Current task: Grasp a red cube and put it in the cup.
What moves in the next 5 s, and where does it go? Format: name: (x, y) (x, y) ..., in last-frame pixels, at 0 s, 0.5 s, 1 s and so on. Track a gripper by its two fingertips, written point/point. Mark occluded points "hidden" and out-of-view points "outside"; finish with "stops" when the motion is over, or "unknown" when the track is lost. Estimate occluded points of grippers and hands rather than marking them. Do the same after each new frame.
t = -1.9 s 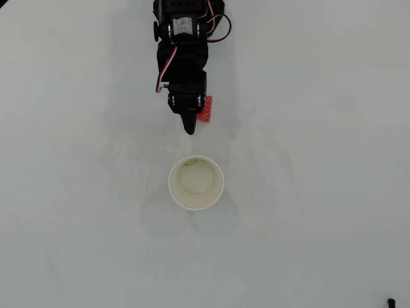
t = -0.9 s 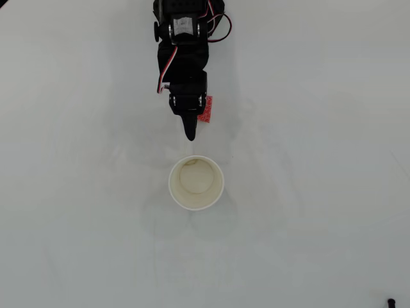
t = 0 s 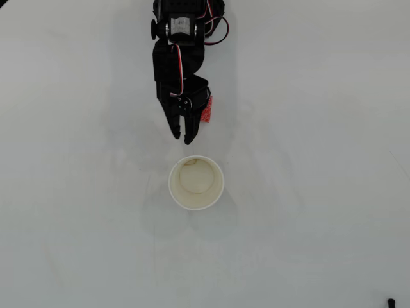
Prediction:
red cube: (202, 108) (202, 108) (202, 108) (202, 108) (202, 108) (202, 108) (202, 108) (203, 108) (197, 112) (193, 123) (190, 136)
gripper: (178, 139)/(185, 143) (167, 149)/(193, 158) (169, 137)/(196, 146) (165, 122)/(192, 131) (179, 127)/(207, 131) (187, 118)/(215, 120) (190, 113)/(218, 115) (192, 103)/(220, 104) (187, 112)/(200, 113) (187, 124)/(200, 125) (184, 136)/(196, 137)

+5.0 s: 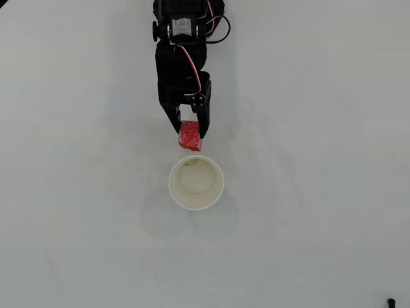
red cube: (190, 136) (179, 137) (168, 139) (147, 134) (142, 154) (165, 164) (186, 169) (198, 172) (196, 176) (196, 178) (201, 178)
gripper: (184, 136)/(196, 137) (172, 137)/(183, 140) (163, 138)/(174, 143) (143, 133)/(152, 139) (136, 154)/(147, 159) (165, 168)/(177, 172) (192, 173)/(204, 175) (192, 175)/(204, 178) (188, 182)/(201, 184) (188, 182)/(218, 188) (188, 181)/(230, 189)

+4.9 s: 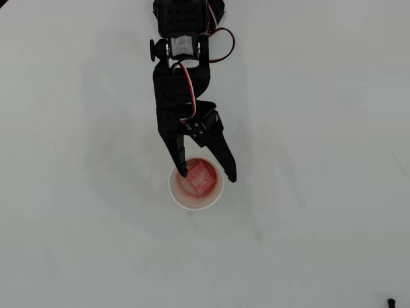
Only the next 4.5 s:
gripper: (188, 181)/(230, 189) (180, 181)/(194, 184) (159, 173)/(159, 173) (158, 154)/(158, 154) (176, 146)/(176, 146) (199, 143)/(199, 143) (200, 130)/(200, 130) stops

